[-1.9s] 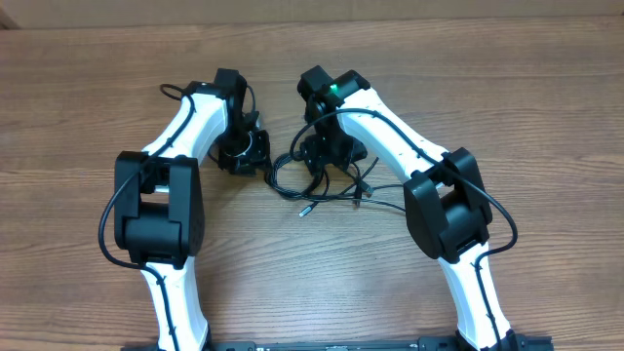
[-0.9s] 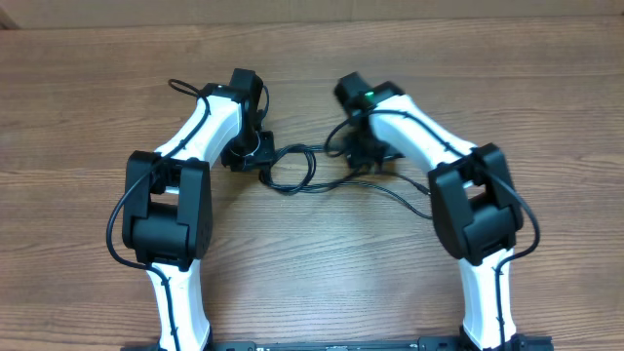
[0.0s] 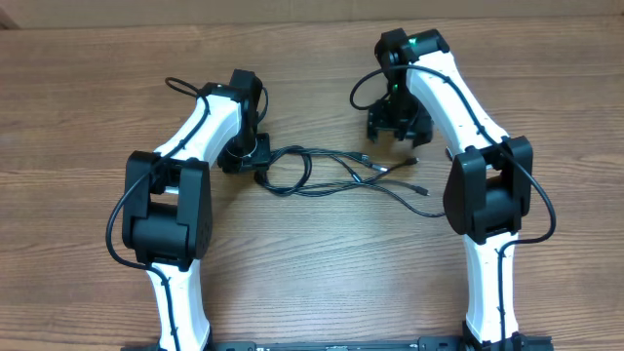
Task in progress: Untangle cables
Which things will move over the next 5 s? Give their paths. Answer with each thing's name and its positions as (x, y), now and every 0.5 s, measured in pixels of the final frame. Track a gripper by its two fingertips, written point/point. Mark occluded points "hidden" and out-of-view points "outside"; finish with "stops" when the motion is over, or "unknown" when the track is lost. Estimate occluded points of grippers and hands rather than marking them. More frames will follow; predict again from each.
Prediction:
robot's left gripper: (242, 172)/(260, 170) (263, 169)/(270, 169) (260, 168)/(268, 168) (255, 166)/(270, 167) (263, 167)/(274, 167) (269, 170)/(275, 170) (249, 169)/(282, 168) (251, 159)/(282, 155) (271, 163)/(274, 163) (267, 163)/(270, 164) (261, 156)/(266, 156)
robot's right gripper: (373, 144)/(408, 147) (332, 154)/(338, 156) (312, 169)/(314, 170) (306, 175)/(308, 175) (305, 174)/(307, 175) (305, 174)/(308, 175) (303, 173)/(308, 175) stops

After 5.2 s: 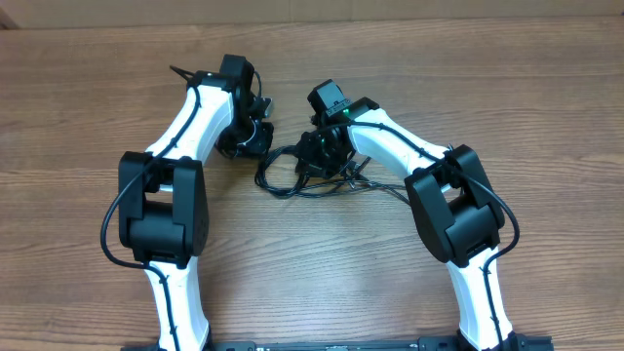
robot's right gripper: (300, 173)/(307, 174) (300, 173)/(307, 174) (300, 173)/(307, 174) (300, 173)/(307, 174) (300, 173)/(307, 174) (300, 173)/(307, 175) (301, 173)/(312, 176) (296, 172)/(315, 175) (300, 176)/(319, 178) (297, 173)/(316, 173) (305, 169)/(325, 170)

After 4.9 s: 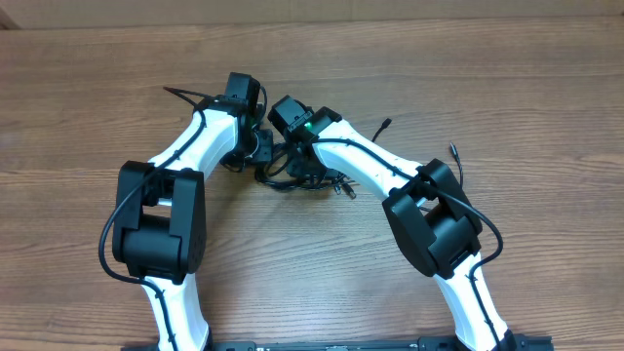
black cable bundle: (330, 170) (324, 167) (315, 166) (302, 166) (299, 166) (299, 167) (302, 167) (311, 168) (312, 167) (311, 164) (313, 161)
robot's left gripper: (253, 161)/(259, 161) (240, 162)/(247, 161) (226, 167)/(234, 164) (206, 168)/(215, 165) (206, 168)/(215, 164) (206, 168)/(215, 164) (210, 170)/(217, 168) (225, 173)/(236, 171) (216, 175)/(228, 170) (194, 178)/(205, 170) (180, 180)/(200, 166)
robot's right gripper: (305, 170)/(324, 171) (304, 166)/(324, 168) (303, 163)/(323, 167) (309, 159)/(330, 162) (292, 159)/(311, 160) (262, 170)/(282, 169) (275, 166)/(292, 165) (292, 171)/(309, 170) (296, 169)/(313, 169) (297, 168)/(314, 169) (297, 165)/(317, 165)

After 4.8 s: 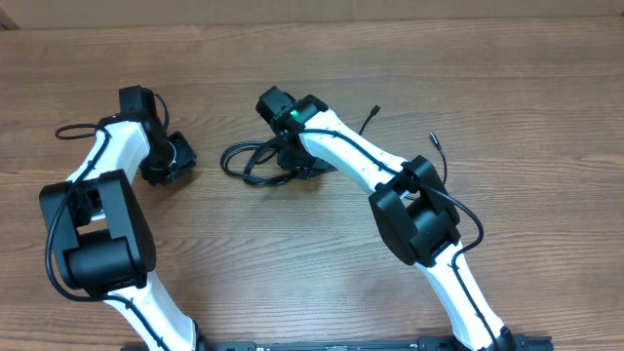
black cable bundle: (311, 163) (316, 159) (316, 155) (316, 152) (317, 153) (318, 155) (316, 159) (310, 164) (322, 170) stops
robot's left gripper: (181, 180)/(192, 172) (181, 189)/(207, 172) (221, 182)/(249, 177) (226, 180)/(250, 173) (231, 151)/(244, 145) (227, 166)/(244, 158) (219, 166)/(236, 159) (224, 164)/(224, 164) (251, 162)/(251, 162) stops
robot's right gripper: (298, 165)/(317, 166) (302, 161)/(309, 162) (297, 156)/(309, 157) (294, 156)/(308, 157) (291, 157)/(308, 157) (298, 162)/(315, 162) (312, 157)/(328, 157) (310, 133)/(329, 133) (303, 158)/(319, 159) (300, 173)/(315, 172) (316, 174)/(325, 173)

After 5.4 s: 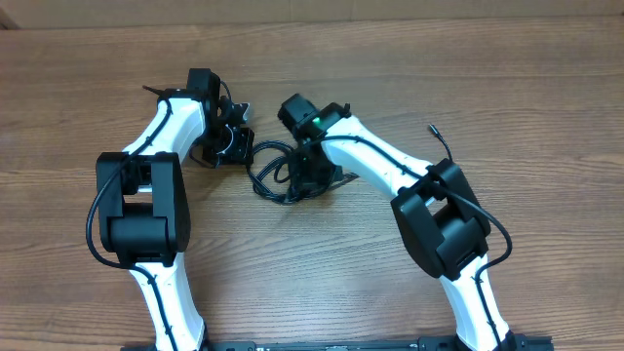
black cable bundle: (324, 171) (324, 171) (324, 171) (324, 171) (322, 169) (319, 166) (312, 161) stops
robot's left gripper: (251, 161)/(252, 161) (251, 161)/(252, 161) (251, 161)/(252, 161) (251, 161)/(252, 161) (242, 159)/(244, 159) (214, 165)/(225, 161) (165, 183)/(178, 171) (144, 187)/(164, 162) (204, 172)/(239, 157) (222, 152)/(256, 149) (224, 150)/(256, 148)
robot's right gripper: (304, 187)/(310, 186) (300, 184)/(308, 182) (308, 175)/(323, 171) (309, 176)/(323, 173) (309, 171)/(320, 169) (313, 167)/(327, 165) (314, 165)/(328, 164) (320, 162)/(334, 161) stops

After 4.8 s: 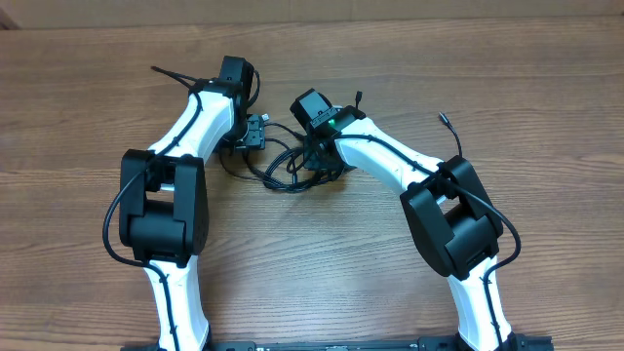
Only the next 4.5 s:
robot's left gripper: (224, 148)/(255, 145) (220, 155)/(256, 154) (232, 137)/(269, 142) (219, 145)/(254, 147) (166, 164)/(202, 149) (156, 181)/(193, 158) (139, 180)/(179, 155) (175, 165)/(204, 142) (254, 188)/(268, 179) (273, 192)/(282, 184)
robot's right gripper: (320, 162)/(334, 161) (320, 162)/(334, 161) (320, 162)/(336, 161) (320, 162)/(336, 161) (320, 162)/(336, 161) (320, 162)/(336, 161) (320, 162)/(336, 161) (316, 167)/(331, 166) (306, 176)/(321, 177) (308, 173)/(322, 175)

